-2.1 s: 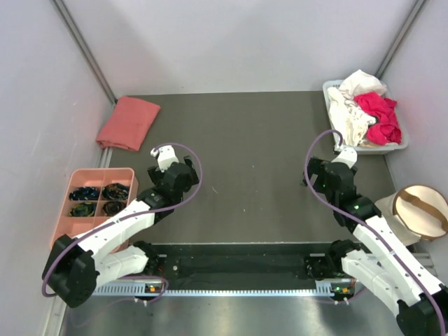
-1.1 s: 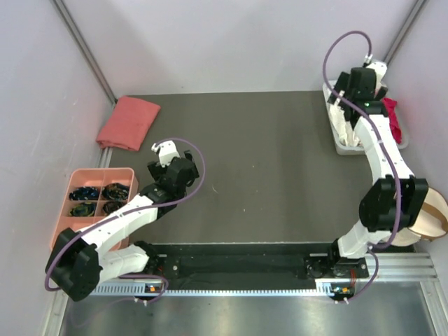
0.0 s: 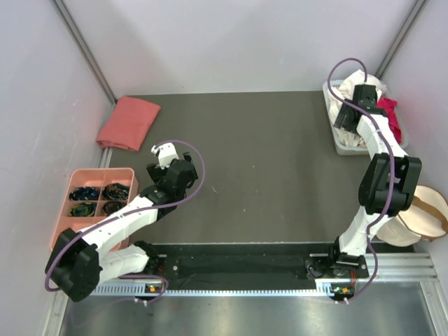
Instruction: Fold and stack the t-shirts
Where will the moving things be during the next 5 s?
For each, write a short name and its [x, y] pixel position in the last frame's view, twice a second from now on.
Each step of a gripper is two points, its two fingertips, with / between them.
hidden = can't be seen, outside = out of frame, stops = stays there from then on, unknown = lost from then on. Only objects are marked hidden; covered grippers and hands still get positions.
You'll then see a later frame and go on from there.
cream t-shirt: [349, 118] [349, 118] [323, 93] [280, 77] [264, 141] [265, 167] [265, 166] [267, 166] [259, 162] [247, 156] [232, 170]
crimson t-shirt: [380, 118] [380, 118] [388, 122] [393, 125] stops
robot's left gripper: [164, 174]/[187, 166] [164, 174]/[187, 167] [166, 175]/[189, 168] [169, 179]/[191, 170] [169, 180]/[191, 171] [188, 177]/[210, 172] [209, 172]/[230, 169] [230, 163]/[231, 163] [212, 147]/[212, 147] [172, 123]/[172, 123] [143, 120]/[143, 120]
robot's right gripper: [342, 128]/[361, 134] [353, 131]/[353, 131] [345, 52]/[345, 52] [295, 21]/[296, 21] [284, 119]/[284, 119] [296, 160]/[296, 160] [299, 166]/[299, 166] [300, 170]/[300, 170] [304, 168]/[304, 168] [311, 150]/[311, 150] [303, 157]/[303, 157]

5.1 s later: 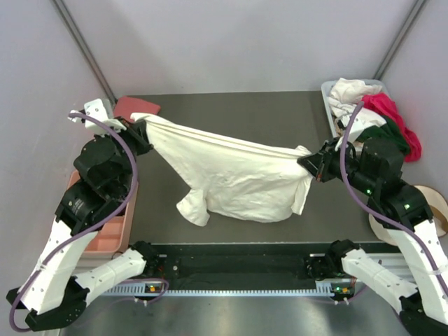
cream t-shirt: [230, 172] [228, 170] [241, 181] [254, 193] [250, 191] [246, 190] [245, 188] [242, 180] [242, 167] [243, 155] [247, 149]
robot's left gripper: [140, 121]/[140, 121] [124, 120]/[124, 120] [172, 136]/[172, 136] [190, 135]/[190, 135] [185, 128]/[185, 128] [186, 133]/[186, 133] [183, 134]/[183, 134] [159, 130]/[159, 130] [159, 131]/[159, 131] [164, 133]/[164, 133] [168, 137]/[168, 137]
robot's right gripper: [301, 158]/[301, 158] [297, 164]/[297, 164] [298, 152]/[299, 152] [288, 145]/[307, 147] [292, 169]/[312, 173] [287, 189]/[305, 193] [292, 189]/[292, 189] [303, 174]/[304, 174] [298, 136]/[298, 136] [296, 117]/[296, 117] [294, 103]/[318, 103]

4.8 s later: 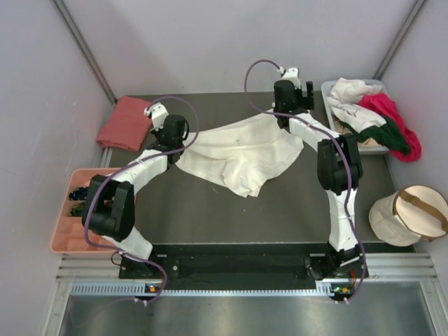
cream t-shirt: [246, 149] [249, 148] [249, 148] [249, 148] [249, 148] [249, 148] [250, 149] [252, 150] [255, 153] stops
robot's left gripper: [167, 136]/[167, 136] [169, 137]/[169, 137] [171, 137]/[171, 137] [171, 137]/[171, 137] [171, 137]/[171, 137] [171, 137]/[171, 137] [171, 139]/[171, 139] [166, 143]/[180, 136] [164, 150]/[185, 140] [161, 165]/[182, 155] [150, 172]/[165, 161]
robot's right gripper: [292, 100]/[313, 98] [274, 134]/[300, 135] [259, 196]/[279, 197] [237, 194]/[253, 196] [236, 197]/[249, 199] [236, 193]/[247, 195] [245, 195]/[245, 195] [263, 194]/[263, 194] [292, 201]/[292, 201] [305, 199]/[305, 199] [306, 200]/[306, 200]

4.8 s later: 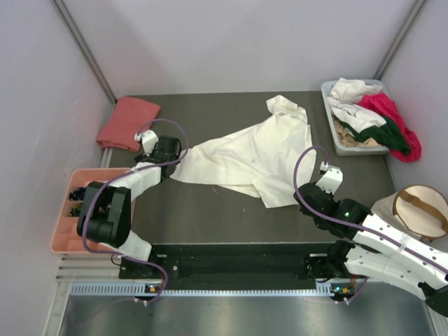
cream t-shirt: [255, 155] [254, 155] [253, 155] [253, 155] [253, 155] [253, 155] [247, 152] [241, 146] [244, 138] [262, 134] [252, 134]
robot's left gripper: [150, 172]/[168, 160] [154, 174]/[168, 165] [151, 174]/[161, 166] [160, 165]/[160, 165] [160, 165]/[160, 165] [159, 164]/[159, 164] [158, 158]/[158, 158] [140, 116]/[140, 116] [127, 98]/[127, 98] [130, 99]/[130, 99] [139, 103]/[139, 103]
robot's right gripper: [306, 199]/[306, 199] [306, 200]/[306, 200] [306, 200]/[306, 200] [308, 200]/[308, 200] [304, 200]/[304, 200] [285, 210]/[285, 210] [279, 191]/[279, 191] [321, 127]/[321, 127] [360, 94]/[360, 94] [374, 45]/[374, 45] [343, 29]/[343, 29]

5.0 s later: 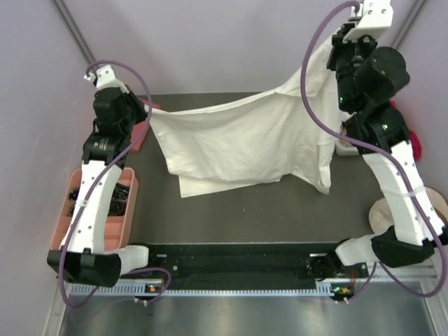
cream t-shirt: [251, 134] [244, 131] [282, 141] [253, 183] [236, 178] [236, 170] stops
robot's left gripper: [141, 103]/[141, 103] [144, 89]/[144, 89] [103, 98]/[103, 98] [120, 88]/[120, 88] [175, 117]/[175, 117] [181, 102]/[181, 102] [163, 101]/[179, 94] [158, 108]/[178, 98] [183, 144]/[204, 136] [186, 162]/[209, 155] [184, 163]/[207, 156]
robot's right gripper: [341, 30]/[341, 30] [320, 31]/[320, 31] [436, 61]/[436, 61] [366, 54]/[366, 54] [296, 97]/[296, 97] [292, 86]/[292, 86] [292, 94]/[307, 98] [288, 93]/[305, 96] [281, 129]/[298, 134] [268, 110]/[283, 117] [271, 114]/[285, 122]

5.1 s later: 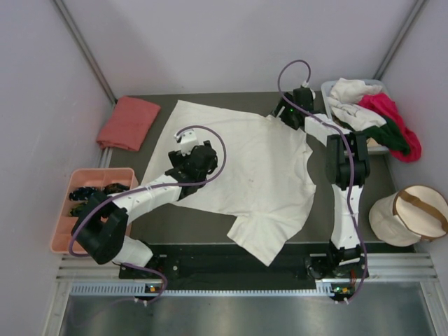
robot's left gripper: [184, 164]/[207, 156] [181, 167]/[204, 160] [181, 169]/[203, 162] [180, 169]/[203, 163] [180, 170]/[203, 163] [180, 171]/[202, 164] [178, 173]/[201, 165] stops
robot's right gripper: [271, 114]/[285, 122] [272, 118]/[285, 127] [271, 116]/[283, 126] [269, 113]/[280, 123] [267, 109]/[273, 120] [266, 105]/[271, 115] [264, 68]/[272, 76] [271, 104]/[283, 113] [272, 94]/[285, 103] [272, 96]/[283, 106] [271, 96]/[282, 107]

